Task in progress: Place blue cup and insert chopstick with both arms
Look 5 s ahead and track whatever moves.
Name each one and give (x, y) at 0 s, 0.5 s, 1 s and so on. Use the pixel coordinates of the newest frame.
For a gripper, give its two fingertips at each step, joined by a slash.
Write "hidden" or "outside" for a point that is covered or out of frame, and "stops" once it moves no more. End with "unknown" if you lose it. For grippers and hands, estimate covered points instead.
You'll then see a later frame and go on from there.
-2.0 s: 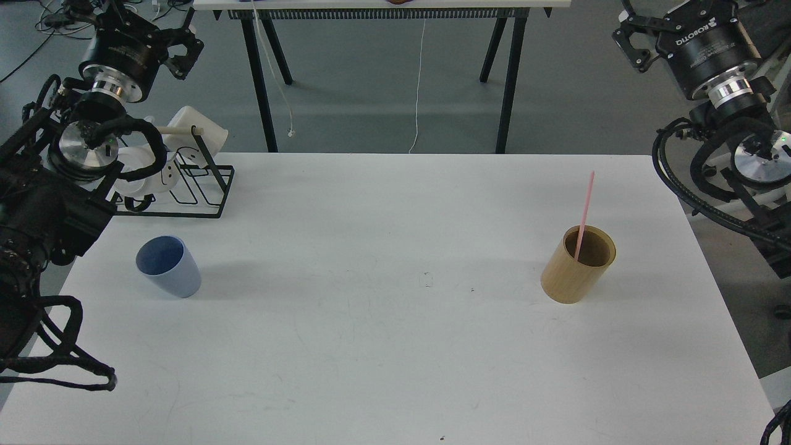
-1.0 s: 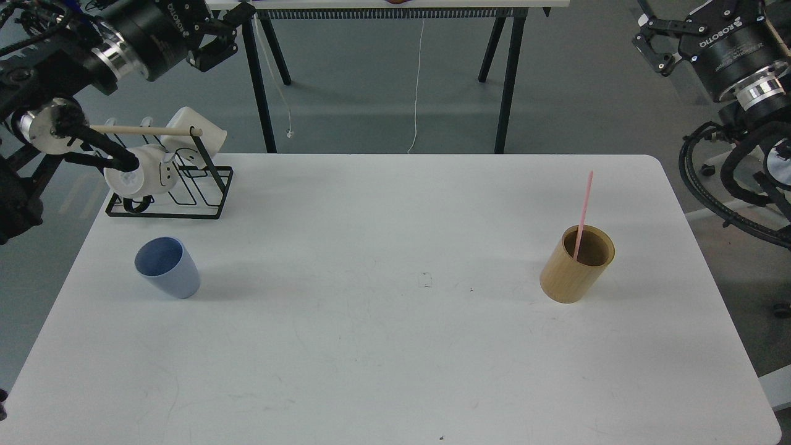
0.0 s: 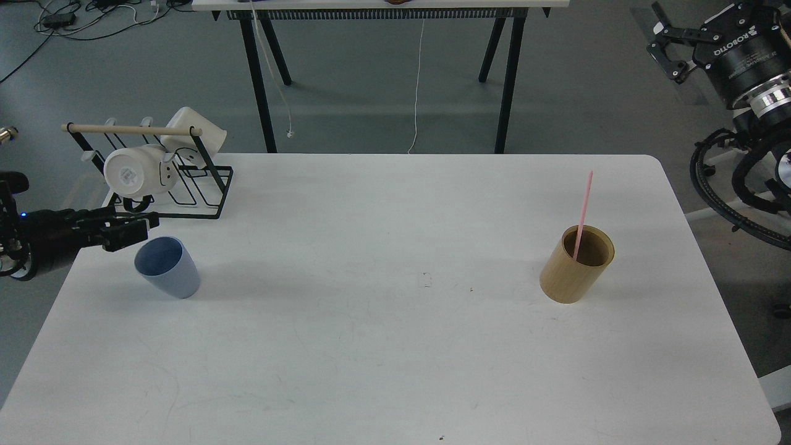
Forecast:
blue cup: (168, 267) (168, 267) (168, 267) (170, 267) (176, 268) (201, 240) (278, 212) (352, 227) (417, 271) (415, 276) (405, 278)
robot's left gripper: (153, 219)/(112, 215) (141, 241)/(103, 238) (153, 245)/(119, 242) (159, 251)/(134, 248) (157, 251)/(152, 251) (168, 234)/(168, 234) (250, 179)/(249, 179) (361, 218)/(360, 218) (405, 248)/(405, 247) (405, 252)/(403, 250) (396, 260)/(388, 253)
robot's right gripper: outside/(655, 5) outside/(648, 7) outside/(644, 10) outside/(642, 6) outside/(646, 7) outside/(651, 2) outside outside outside outside outside

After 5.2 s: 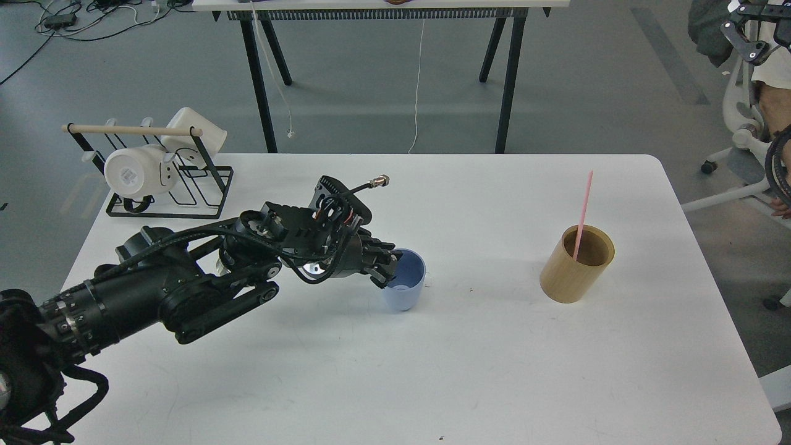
pink chopstick: (581, 231) (581, 231) (581, 231) (581, 231) (581, 231) (581, 231) (581, 231) (580, 231) (586, 210) (605, 160) (545, 135)
robot's left gripper: (399, 260)/(388, 249) (409, 156)/(370, 148) (353, 0)/(356, 56) outside/(279, 2) outside outside outside stops
robot's right gripper: outside outside outside/(713, 12) (736, 10)/(734, 61) (629, 137)/(666, 138) (573, 196)/(601, 189) (569, 210)/(587, 205) (572, 211)/(575, 210) (574, 208)/(575, 207) (606, 144)/(607, 143) (473, 146)/(474, 146)

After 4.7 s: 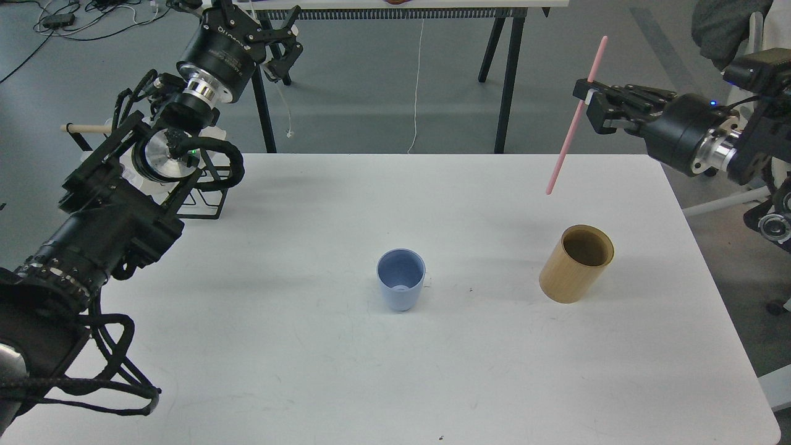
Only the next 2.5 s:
pink chopstick: (577, 115) (515, 153) (453, 192) (402, 239) (389, 247) (389, 247)
robot's right gripper: (580, 90)/(580, 90) (406, 179)/(406, 179) (396, 183)/(397, 183) (395, 198)/(404, 195) (394, 163)/(430, 157) outside/(515, 38)

